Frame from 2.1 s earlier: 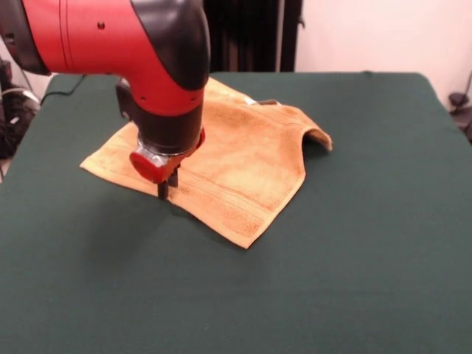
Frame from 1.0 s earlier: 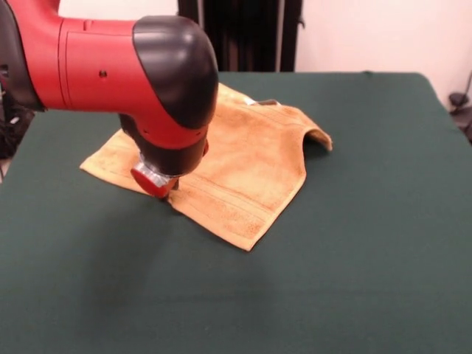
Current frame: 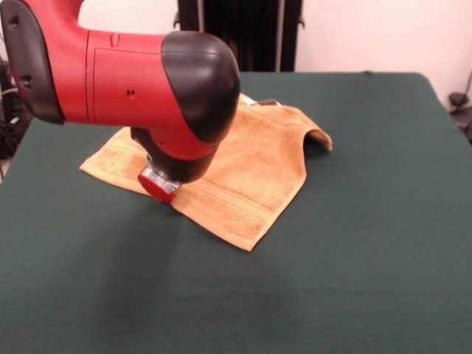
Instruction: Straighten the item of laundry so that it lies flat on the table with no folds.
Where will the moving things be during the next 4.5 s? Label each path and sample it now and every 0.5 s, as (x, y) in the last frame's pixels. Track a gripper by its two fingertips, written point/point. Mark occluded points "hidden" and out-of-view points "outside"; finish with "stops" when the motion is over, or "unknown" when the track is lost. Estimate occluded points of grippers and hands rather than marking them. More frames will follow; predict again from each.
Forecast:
orange towel: (215, 156) (215, 156) (215, 153) (218, 151) (222, 153) (229, 158) (239, 164) (249, 172) (251, 178) (251, 179)
gripper: (171, 191)/(170, 191) (170, 190)/(169, 190) (170, 177)/(170, 178) (173, 164)/(173, 164) (191, 166)/(191, 167) (219, 175)/(219, 176) (249, 184)/(249, 185) (270, 192)/(270, 192) (272, 205)/(272, 205) (270, 210)/(270, 210)

